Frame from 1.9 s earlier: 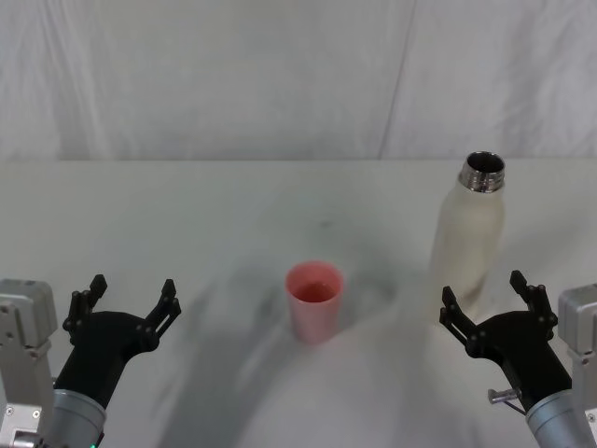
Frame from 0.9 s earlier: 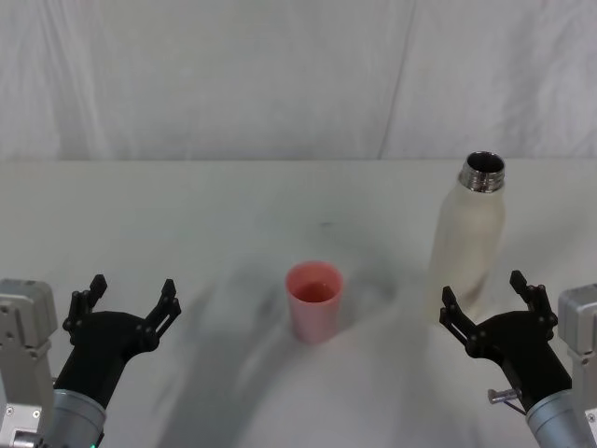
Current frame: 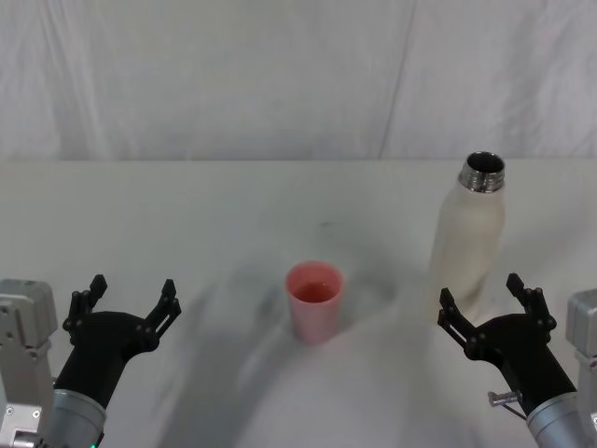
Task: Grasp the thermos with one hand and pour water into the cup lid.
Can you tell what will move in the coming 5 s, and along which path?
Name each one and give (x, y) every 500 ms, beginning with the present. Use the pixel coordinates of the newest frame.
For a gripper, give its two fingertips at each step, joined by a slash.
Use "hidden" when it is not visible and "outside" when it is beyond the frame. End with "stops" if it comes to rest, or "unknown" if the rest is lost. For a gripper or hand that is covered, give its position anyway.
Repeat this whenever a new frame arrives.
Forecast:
robot's right gripper: (445, 286)/(508, 275) (443, 287)/(504, 277) (440, 286)/(501, 275) (438, 281)/(497, 269) (437, 272)/(493, 261) (434, 267)/(490, 256) (432, 263)/(488, 252) (430, 255)/(485, 245) stops

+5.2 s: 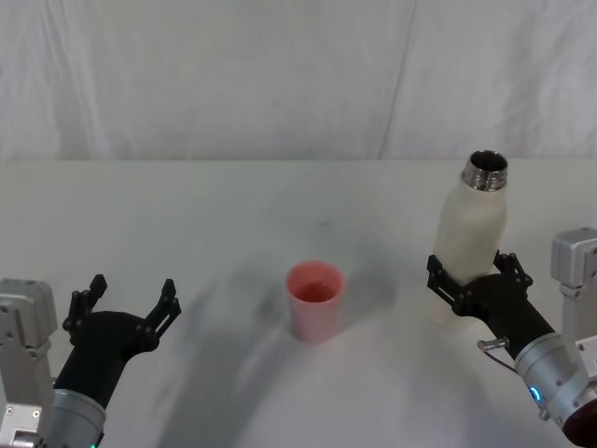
cream thermos bottle: (468, 241) (467, 235) (465, 229) (462, 224) (458, 223) (455, 225) (451, 228) (445, 232) (437, 240) (433, 250) (431, 254)
robot's right gripper: (432, 254)/(484, 244) (431, 250)/(483, 240) (431, 244)/(485, 227) (430, 243)/(485, 220) (430, 243)/(485, 214) (429, 246)/(482, 212) (434, 250)/(487, 213) (432, 255)/(481, 214) (428, 262)/(472, 218) (424, 270)/(463, 223) (423, 273)/(458, 226)

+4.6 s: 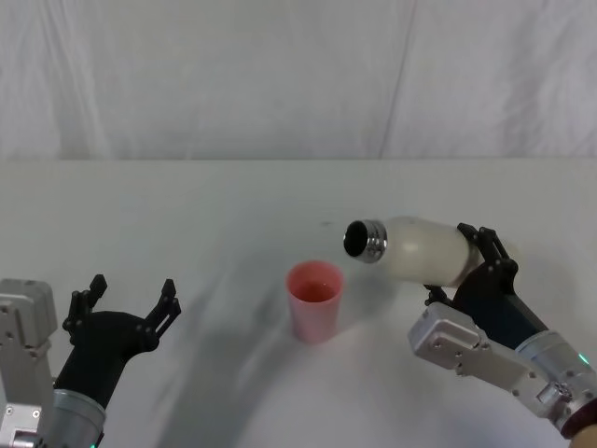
cream thermos bottle: (432, 252) (431, 254) (429, 253) (430, 248) (427, 245) (425, 239) (425, 231) (425, 226) (424, 225) stops
robot's right gripper: (423, 271)/(460, 225) (424, 273)/(457, 226) (424, 273)/(453, 225) (425, 263)/(452, 216) (421, 259)/(446, 212) (419, 252)/(442, 205) (423, 244)/(444, 197) (422, 239)/(441, 192) (422, 238)/(439, 192) (422, 235)/(438, 189) (424, 232)/(438, 186)

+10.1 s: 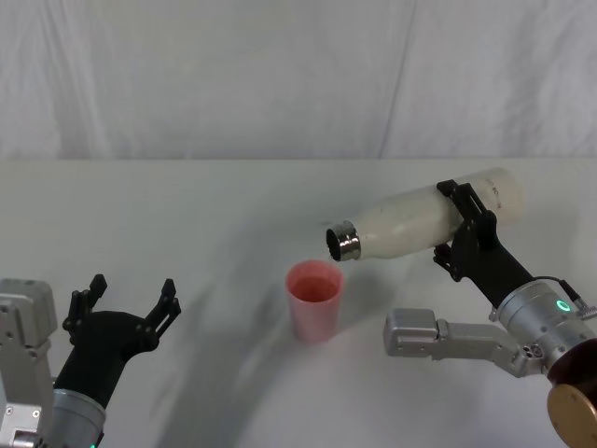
cream thermos bottle: (427, 217) (427, 216) (426, 217) (426, 218) (426, 218) (424, 219) (428, 220) (446, 222) (465, 223) (478, 227) (490, 226)
robot's right gripper: (426, 229)/(441, 182) (425, 228)/(440, 182) (425, 230)/(440, 183) (425, 230)/(439, 184) (425, 231)/(439, 185) (422, 231)/(439, 183) (413, 236)/(438, 186) (419, 237)/(457, 188) (437, 234)/(491, 196) (444, 246)/(501, 215) (456, 240)/(514, 223)

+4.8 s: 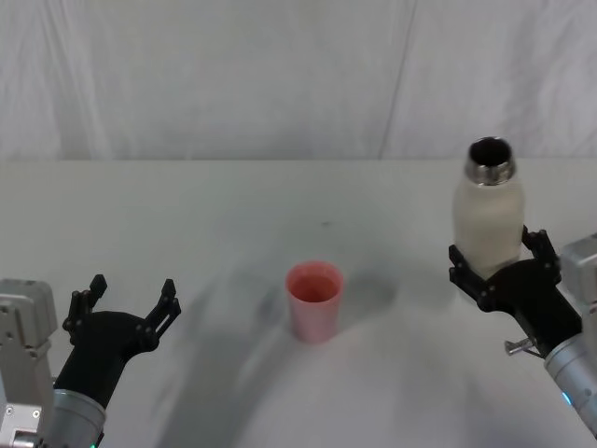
cream thermos bottle: (488, 227) (493, 224) (488, 233) (485, 233) (484, 232) (483, 233) (479, 234) (477, 235) (474, 236) stops
robot's right gripper: (453, 243)/(512, 221) (455, 240)/(512, 227) (449, 248)/(503, 238) (447, 249)/(501, 238) (448, 246)/(501, 237) (446, 245)/(498, 237) (443, 247)/(495, 239) (441, 248)/(493, 238) (438, 249)/(490, 238) stops

